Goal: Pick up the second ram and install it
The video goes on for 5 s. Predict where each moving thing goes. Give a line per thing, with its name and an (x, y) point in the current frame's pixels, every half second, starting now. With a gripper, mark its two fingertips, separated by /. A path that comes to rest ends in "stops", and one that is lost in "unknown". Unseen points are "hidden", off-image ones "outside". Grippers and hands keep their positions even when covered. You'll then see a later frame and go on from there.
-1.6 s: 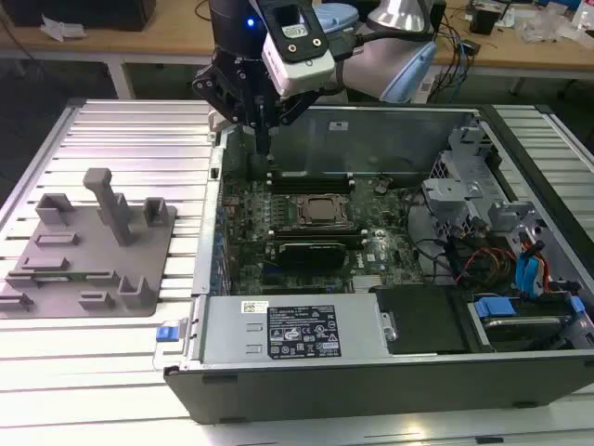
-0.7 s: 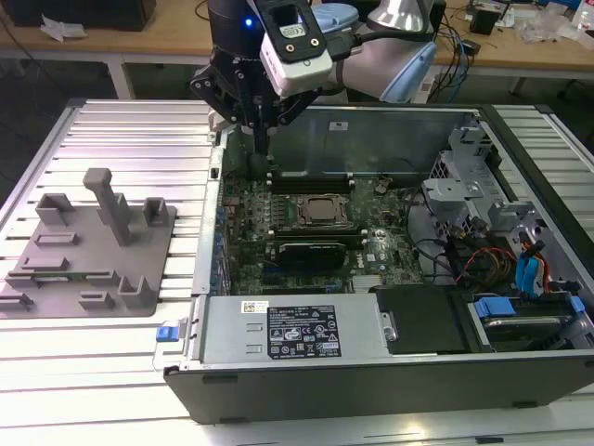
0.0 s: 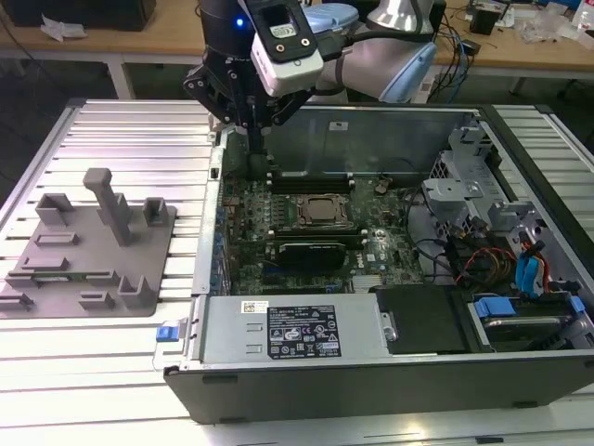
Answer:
gripper: (251, 168)/(251, 168) (239, 168)/(239, 168) (233, 168)/(233, 168) (229, 168)/(229, 168) (223, 168)/(223, 168) (220, 168)/(220, 168) (217, 168)/(217, 168) (213, 168)/(213, 168) (205, 169)/(205, 169) (176, 170)/(176, 170) (157, 171)/(157, 171)

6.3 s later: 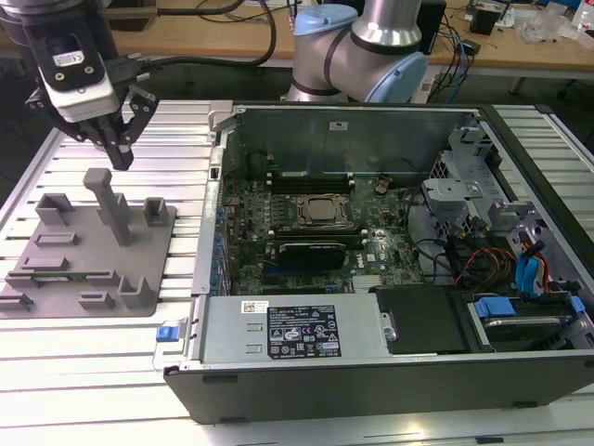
gripper: (120, 184)/(120, 184) (109, 187)/(109, 187) (94, 192)/(94, 192) (83, 198)/(83, 198) (75, 202)/(75, 202) (65, 208)/(65, 208) (59, 217)/(59, 217) (53, 223)/(53, 223) (47, 229)/(47, 229) stops

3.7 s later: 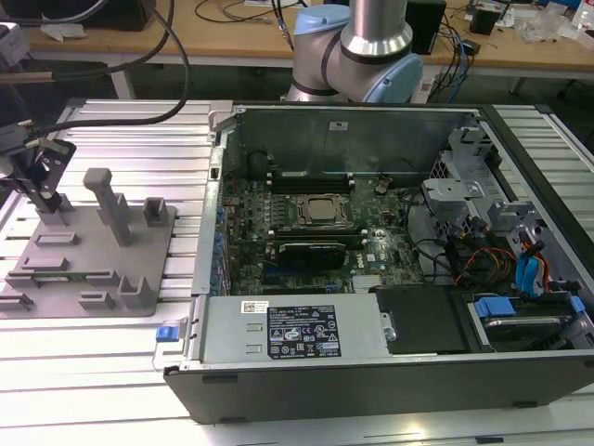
gripper: (50, 226)/(50, 226) (45, 231)/(45, 231) (45, 231)/(45, 231) (45, 231)/(45, 231) (45, 231)/(45, 231) (45, 231)/(45, 231) (44, 231)/(44, 231) (43, 231)/(43, 231) stops

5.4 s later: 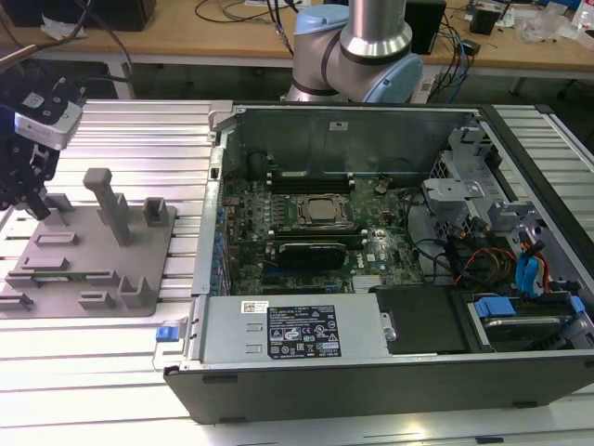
gripper: (38, 233)/(38, 233) (36, 234)/(36, 234) (36, 235)/(36, 235) (36, 237)/(36, 237) (38, 241)/(38, 241) (38, 242)/(38, 242) (37, 247)/(37, 247) (38, 256)/(38, 256) (39, 262)/(39, 262) (38, 269)/(38, 269) (41, 275)/(41, 275)

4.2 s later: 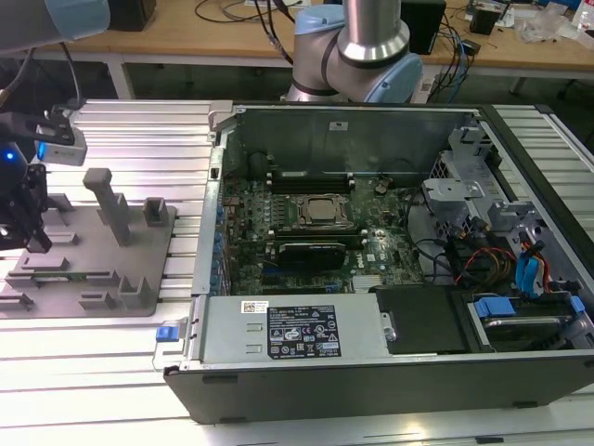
gripper: (39, 265)/(39, 265) (39, 272)/(39, 272) (41, 276)/(41, 276) (38, 279)/(38, 279) (41, 284)/(41, 284) (43, 287)/(43, 287) (42, 287)/(42, 287) (43, 284)/(41, 291) (46, 281)/(42, 293) stops

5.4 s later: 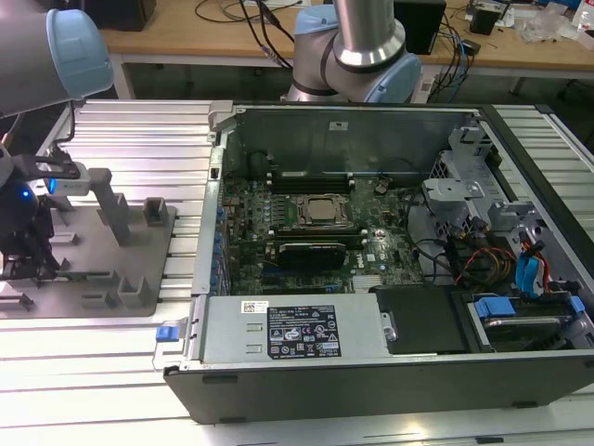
green RAM stick: (61, 276) (61, 276) (60, 276) (60, 275) (60, 276) (60, 276) (58, 275) (58, 274) (57, 274) (56, 271) (50, 263)
gripper: (45, 287)/(44, 293) (46, 288)/(44, 294) (45, 291)/(45, 292) (45, 291)/(45, 291) (46, 291)/(46, 291) (46, 291)/(46, 291) (44, 289)/(44, 289) (44, 289)/(44, 289) (44, 289)/(44, 289) (41, 286)/(41, 286) (35, 278)/(35, 278)

